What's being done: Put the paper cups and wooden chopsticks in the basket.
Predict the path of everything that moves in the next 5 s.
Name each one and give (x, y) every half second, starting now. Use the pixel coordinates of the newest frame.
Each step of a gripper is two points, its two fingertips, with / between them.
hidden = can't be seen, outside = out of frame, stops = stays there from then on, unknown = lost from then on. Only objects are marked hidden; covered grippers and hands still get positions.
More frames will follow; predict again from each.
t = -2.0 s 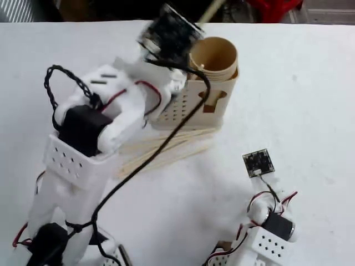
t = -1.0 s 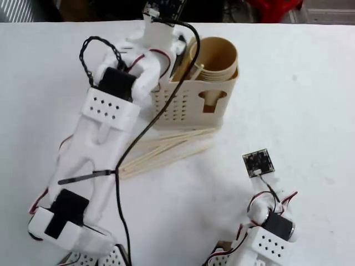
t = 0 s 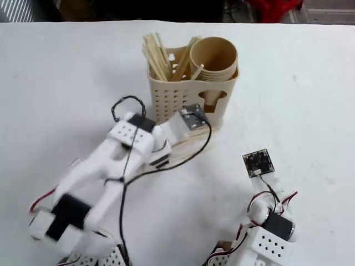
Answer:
beige plastic basket: (192, 90) (192, 90) (192, 90) (191, 92) (191, 93) (191, 93) (192, 93) (193, 94) (197, 95) stops
stack of brown paper cups: (213, 70) (213, 70) (213, 71) (212, 75) (212, 76) (212, 77) (213, 77) (214, 78) (219, 77) stops
bundle of wooden chopsticks: (165, 74) (165, 74) (165, 75) (164, 78) (163, 79) (164, 80) (164, 80) (165, 81) (170, 85) stops
wooden chopstick: (178, 74) (178, 74) (178, 75) (177, 78) (177, 79) (177, 80) (178, 80) (179, 81) (183, 83) stops
wooden chopstick: (159, 165) (155, 159) (153, 161) (150, 169) (148, 174) (148, 175) stops
wooden chopstick: (154, 155) (154, 155) (154, 157) (154, 162) (155, 164) stops
wooden chopstick: (161, 147) (161, 147) (161, 149) (160, 153) (160, 155) (160, 156) (159, 157) stops
several wooden chopsticks: (163, 142) (163, 142) (163, 143) (162, 146) (162, 147) (161, 149) (159, 151) (157, 154) (156, 156) stops
left gripper: (157, 147)/(166, 163) (156, 149)/(162, 163) (155, 153)/(159, 165) (153, 159)/(155, 171) (136, 152)/(142, 163) (125, 147)/(133, 158) (123, 149)/(132, 159) (122, 151)/(130, 160) (124, 153)/(132, 161) (122, 124)/(137, 129) (120, 80)/(149, 81)

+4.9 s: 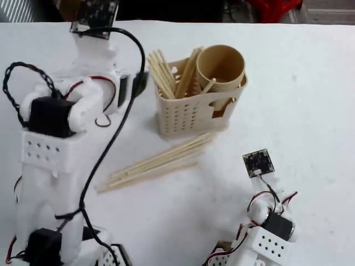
beige plastic basket: (199, 96) (199, 96) (196, 98) (189, 99) (162, 96) (146, 94) stops
stack of brown paper cups: (220, 77) (220, 77) (217, 80) (209, 82) (181, 79) (165, 77) stops
bundle of wooden chopsticks: (171, 88) (171, 88) (171, 85) (166, 83) (141, 80) (125, 78) stops
wooden chopstick: (184, 85) (184, 85) (183, 86) (177, 86) (151, 83) (135, 81) stops
wooden chopstick: (155, 166) (155, 166) (155, 166) (155, 166) (155, 166) (155, 166) (155, 166) (155, 166) (155, 166) (159, 166) (166, 167)
wooden chopstick: (159, 159) (159, 159) (160, 160) (162, 161) (162, 161) (162, 161) (162, 161) (162, 161) (162, 161) (163, 161) (166, 161)
left gripper: (114, 79)/(145, 79) (143, 82)/(168, 86) (150, 86)/(165, 89) (150, 88)/(158, 90) (121, 82)/(130, 83) (94, 67)/(108, 66) (43, 74)/(58, 70) (18, 105)/(32, 99) (45, 124)/(64, 115) (49, 123)/(68, 115) (49, 124)/(68, 116)
right gripper: (260, 204)/(266, 202) (260, 204)/(266, 202) (260, 204)/(266, 202) (260, 204)/(266, 202) (260, 204)/(266, 202) (260, 204)/(266, 202) (256, 202)/(263, 199) (232, 194)/(241, 189) (188, 184)/(194, 171) (166, 175)/(165, 160) (167, 164)/(166, 156)

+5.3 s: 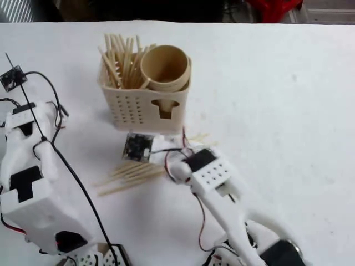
wooden chopstick: (166, 156) (147, 95) (117, 36) (113, 46) (117, 58) (120, 70) (123, 78) (123, 78) hidden hidden hidden
wooden chopstick: (148, 178) (148, 178) (148, 178) (148, 178) (148, 178) (148, 178) (149, 177) (151, 173) (140, 140) (121, 88) (108, 46)
right gripper: (169, 159)/(169, 154) (151, 101)/(155, 96) (109, 29)/(115, 27) (116, 61)/(123, 59) (133, 107)/(136, 100) (149, 153)/(149, 141) (160, 179)/(158, 166) (161, 173)/(160, 166) (146, 139)/(147, 134) (120, 85)/(124, 81) (101, 43)/(108, 39)

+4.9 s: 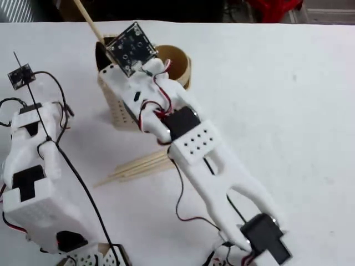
beige plastic basket: (146, 94) (146, 94) (145, 96) (144, 102) (148, 97) (149, 90) stops
stack of brown paper cups: (165, 77) (165, 77) (165, 81) (166, 96) (170, 88) (169, 74) stops
bundle of wooden chopsticks: (125, 78) (125, 78) (123, 81) (118, 94) (120, 99) (122, 81) stops
wooden chopstick: hidden (123, 78) (121, 80) (117, 94) (119, 98) (120, 81) stops
wooden chopstick: (106, 45) (113, 53) (117, 79) (115, 94) (117, 99) (119, 83) stops
right gripper: (99, 42)/(105, 38) (110, 50)/(118, 45) (122, 71)/(133, 62) (136, 114)/(148, 102) (145, 110)/(156, 97) (140, 98)/(152, 83) (138, 120)/(148, 104) (147, 161)/(149, 145) (162, 174)/(161, 160) (163, 172)/(162, 162) (161, 169)/(161, 163)

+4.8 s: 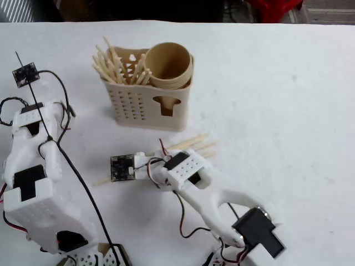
wooden chopstick: (168, 166) (166, 163) (160, 129) (105, 44) (101, 49) hidden (139, 69) stops
wooden chopstick: (168, 161) (169, 159) (169, 159) (169, 159) (169, 159) (169, 159) (169, 159) (169, 159) (169, 159) (171, 168) (174, 173)
right gripper: (161, 170)/(161, 165) (161, 166)/(161, 162) (154, 130)/(157, 125) (89, 30)/(96, 25) (88, 38)/(95, 34) (103, 44)/(119, 30) (137, 101)/(156, 83) (154, 160)/(158, 142) (158, 170)/(158, 156) (158, 174)/(158, 165) (159, 177)/(159, 172)

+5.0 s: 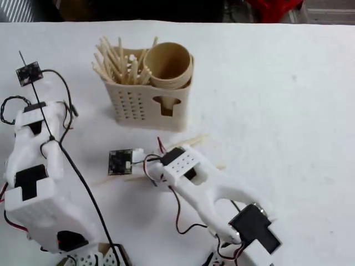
wooden chopstick: (174, 173) (175, 175) (158, 130) (133, 96) (107, 61) (96, 46) (105, 58) (114, 70) (119, 78) stops
right gripper: (159, 177)/(159, 172) (160, 177)/(160, 172) (160, 136)/(163, 131) (126, 94)/(130, 89) (91, 51)/(97, 47) (83, 45)/(87, 39) (112, 93)/(114, 83) (141, 140)/(141, 128) (158, 168)/(157, 153) (156, 164)/(156, 149) (155, 161)/(155, 147)

